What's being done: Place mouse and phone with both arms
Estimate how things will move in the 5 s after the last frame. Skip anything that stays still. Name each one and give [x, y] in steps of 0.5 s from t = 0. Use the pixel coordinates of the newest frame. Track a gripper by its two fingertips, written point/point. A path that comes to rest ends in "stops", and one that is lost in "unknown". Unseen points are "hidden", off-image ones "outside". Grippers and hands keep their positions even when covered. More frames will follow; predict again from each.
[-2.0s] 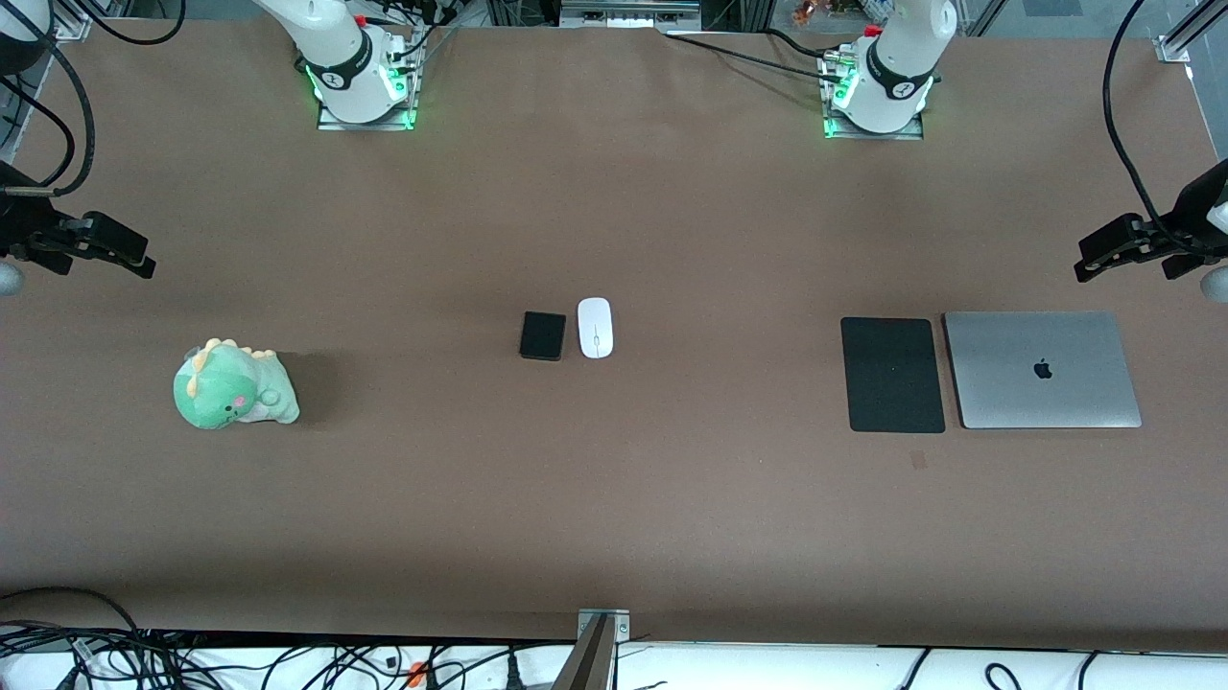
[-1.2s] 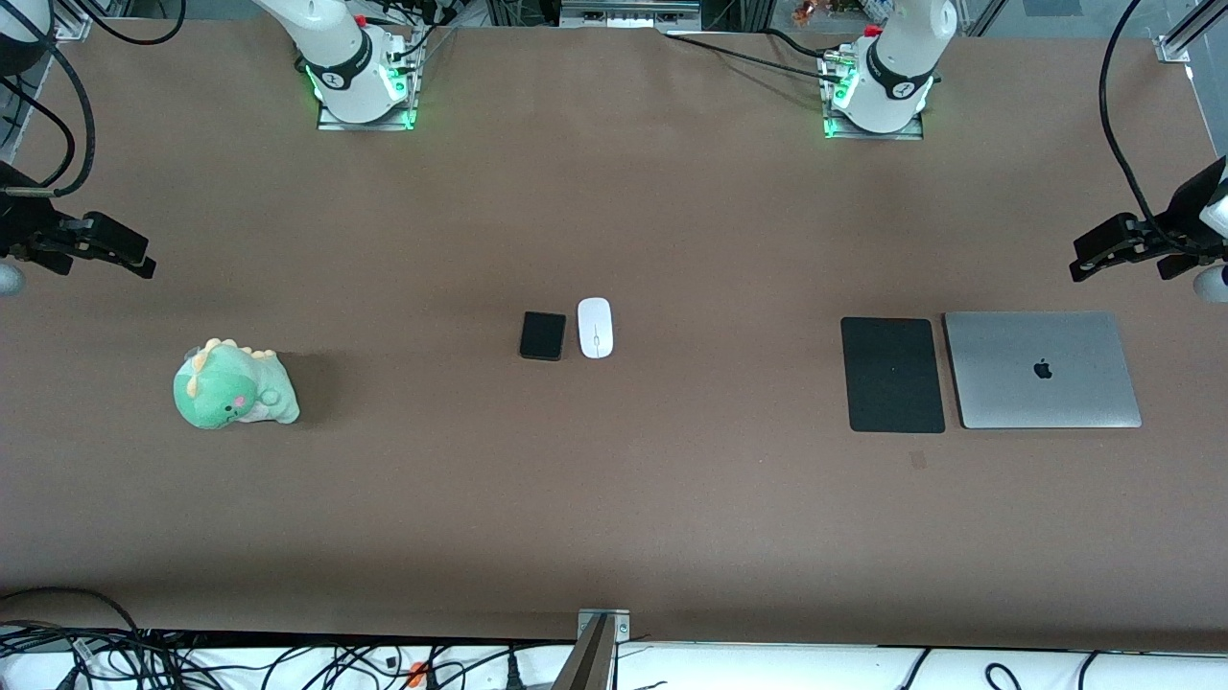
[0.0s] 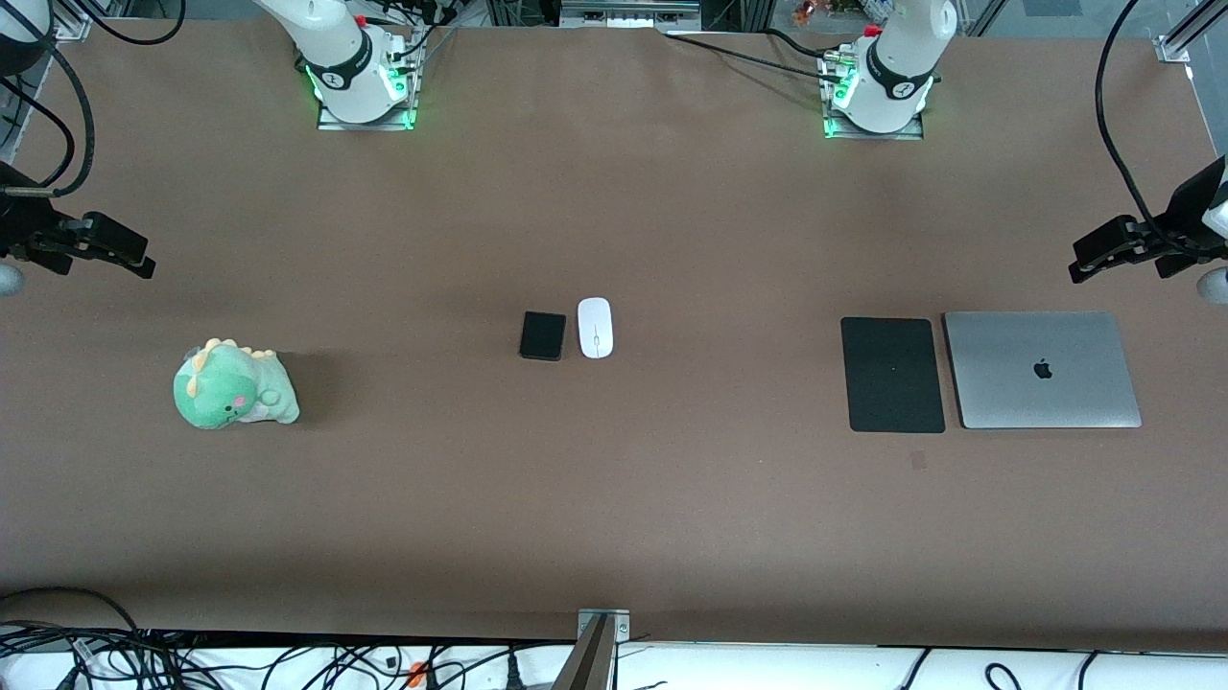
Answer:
robot's left gripper: [1075, 275]/[1156, 269] [1071, 275]/[1151, 269] [1063, 275]/[1144, 270] [1049, 278]/[1128, 275] [1003, 289]/[1078, 286] [776, 354]/[839, 347] [633, 327]/[690, 326] [575, 307]/[627, 308] [576, 318]/[626, 316] stops

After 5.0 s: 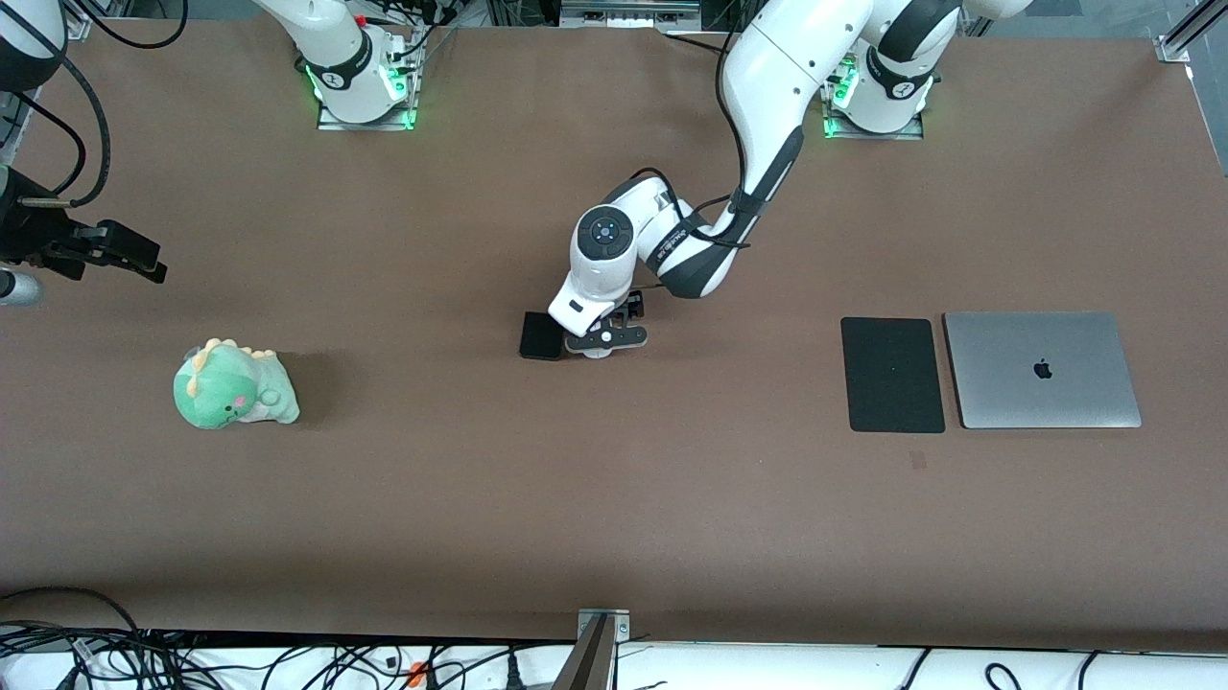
white computer mouse: [595, 328] [598, 329] [625, 351] [654, 374] [906, 408] [902, 396] [897, 375] stops
robot's left gripper: [572, 324]/[620, 319] [583, 327]/[617, 324] [585, 341]/[617, 337] [663, 385]/[698, 376] [845, 414]/[883, 409] [894, 402]/[930, 400] [878, 371]/[910, 370] [874, 371]/[923, 370] [919, 401]/[975, 399] [1004, 349]/[1072, 346] [1045, 295]/[1119, 292]
robot's right gripper: [85, 273]/[160, 276] [85, 273]/[160, 276] [85, 273]/[160, 276] [93, 276]/[167, 278] [155, 286]/[228, 283] [271, 323]/[338, 323] [402, 346]/[460, 355] [470, 355]/[523, 364] [518, 331]/[568, 340] stops

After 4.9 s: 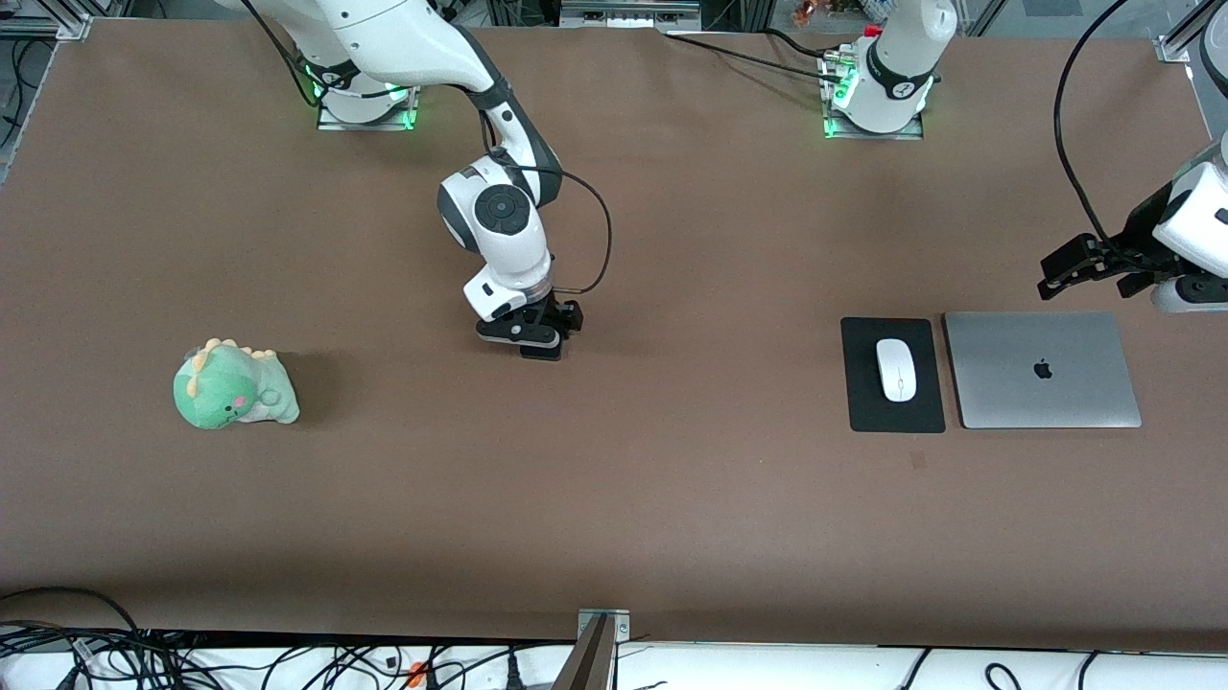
small black phone: [543, 335] [543, 335] [539, 335] [510, 350] [448, 366] [383, 381] [358, 384] stops
robot's right gripper: [517, 329]/[565, 335] [520, 329]/[566, 333] [520, 330]/[559, 333] [483, 346]/[525, 347] [404, 376]/[447, 376] [346, 383]/[389, 384] [338, 379]/[380, 378] [327, 379]/[378, 378] [327, 381]/[379, 381] [267, 357]/[327, 360] [169, 289]/[237, 294]

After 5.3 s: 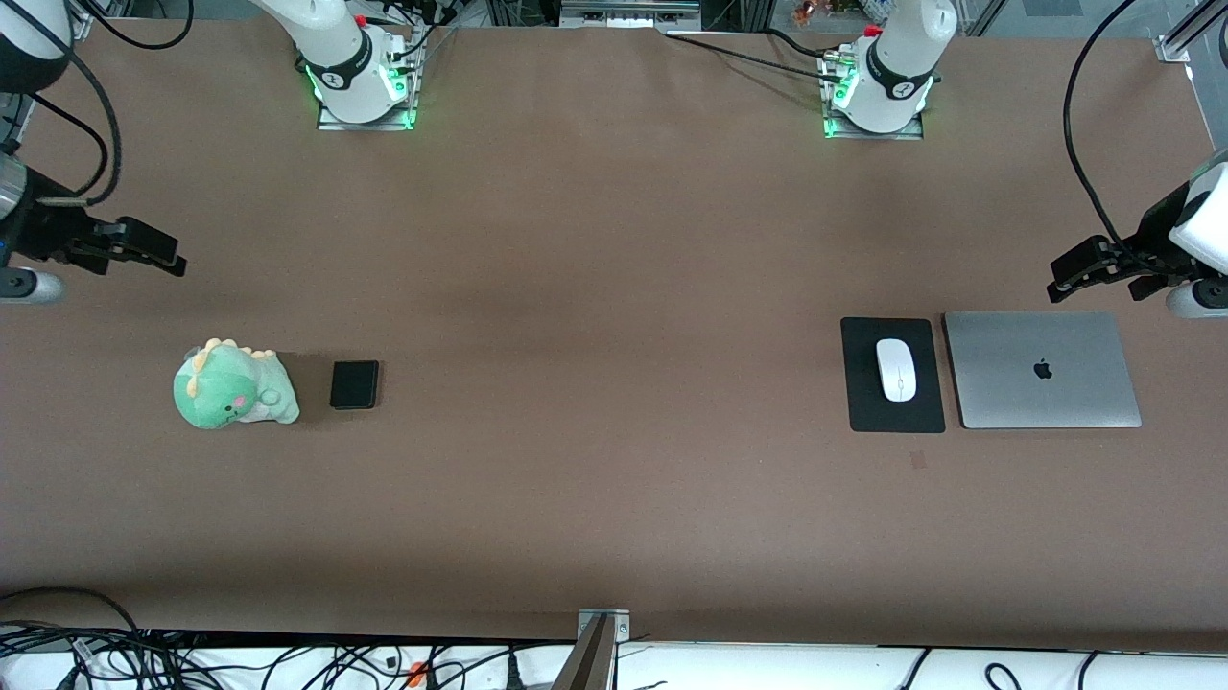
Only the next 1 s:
robot's right gripper: [111, 268]/[182, 270] [90, 253]/[167, 253] [73, 250]/[152, 251]

